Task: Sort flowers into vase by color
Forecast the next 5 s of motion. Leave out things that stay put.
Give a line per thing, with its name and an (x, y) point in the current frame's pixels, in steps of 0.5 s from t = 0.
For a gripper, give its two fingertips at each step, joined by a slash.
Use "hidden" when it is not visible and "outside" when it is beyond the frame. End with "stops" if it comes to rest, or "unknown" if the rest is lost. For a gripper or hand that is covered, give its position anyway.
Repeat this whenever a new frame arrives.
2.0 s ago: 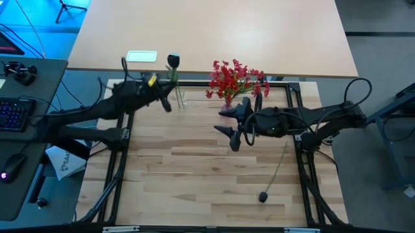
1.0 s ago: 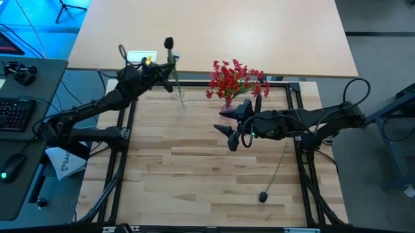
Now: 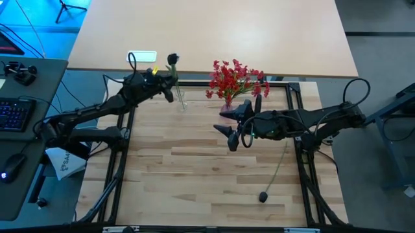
black tulip with bare stem: (275, 173) (275, 173) (275, 173) (275, 173) (275, 173) (275, 173) (275, 173) (275, 173) (275, 173) (254, 160) (228, 144)
black tulip with leaves: (176, 85) (180, 82) (183, 80) stops
robot's left gripper: (176, 76)/(177, 78) (166, 79)/(172, 85) (158, 85)/(161, 92) (166, 98)/(167, 106) (166, 97)/(167, 104) (166, 97)/(167, 104) (166, 97)/(167, 105) (166, 97)/(167, 104) (166, 96)/(167, 103) (163, 96)/(161, 105) (163, 94)/(160, 104)
robot's right gripper: (214, 126)/(220, 115) (214, 127)/(219, 116) (222, 150)/(224, 140) (252, 199)/(255, 193) (276, 193)/(283, 189) (269, 188)/(277, 187) (264, 186)/(272, 186) (267, 186)/(275, 186) (266, 187)/(273, 187) (266, 190)/(267, 190) (226, 156)/(226, 156)

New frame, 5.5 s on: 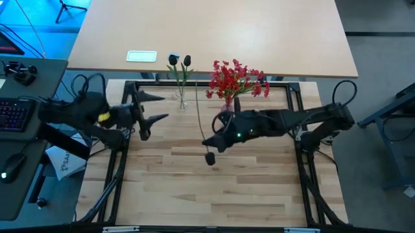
black tulip with bare stem: (202, 127) (195, 129) (190, 131) (191, 130) (191, 129) (191, 129) (191, 129) (178, 123) (158, 103) (162, 80) (177, 72)
robot's left gripper: (165, 99)/(168, 113) (185, 126)/(186, 130) (190, 127)/(191, 132) (188, 125)/(188, 130) (195, 128)/(194, 132) (196, 128)/(195, 130) (196, 130)/(196, 130) (187, 125)/(187, 125) (167, 100)/(167, 100) (168, 66)/(168, 66) (175, 65)/(175, 65)
robot's right gripper: (204, 143)/(204, 143) (197, 135)/(197, 135) (191, 144)/(191, 144) (194, 140)/(194, 140) (193, 143)/(193, 143) (193, 142)/(193, 142) (193, 142)/(194, 142) (202, 133)/(200, 133) (216, 123)/(211, 117) (214, 126)/(213, 120) (214, 133)/(214, 125)

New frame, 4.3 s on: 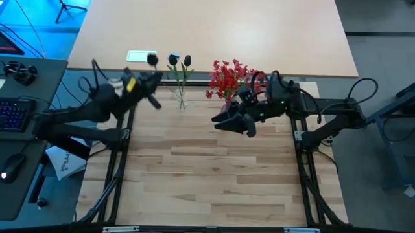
black tulip with bare stem: (156, 83) (171, 75) (180, 74) (186, 79) (189, 84) stops
robot's left gripper: (162, 74)/(162, 75) (175, 64)/(175, 64) (180, 67)/(180, 67) (179, 69)/(180, 70) (172, 76)/(176, 81) (160, 89)/(160, 92) (179, 116)/(179, 116) (172, 115)/(172, 115) (165, 113)/(165, 113) (162, 121)/(162, 121) (159, 123)/(159, 123)
robot's right gripper: (215, 126)/(212, 120) (214, 129)/(213, 122) (214, 132)/(214, 124) (214, 130)/(215, 122) (213, 129)/(215, 121) (226, 141)/(226, 133) (251, 132)/(251, 132) (244, 146)/(244, 146) (242, 142)/(242, 142) stops

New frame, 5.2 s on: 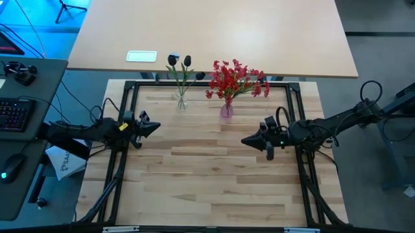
robot's right gripper: (241, 141)/(241, 141) (244, 152)/(244, 152) (253, 141)/(253, 141) (258, 143)/(258, 143) (257, 144)/(257, 144) (259, 144)/(259, 144) stops

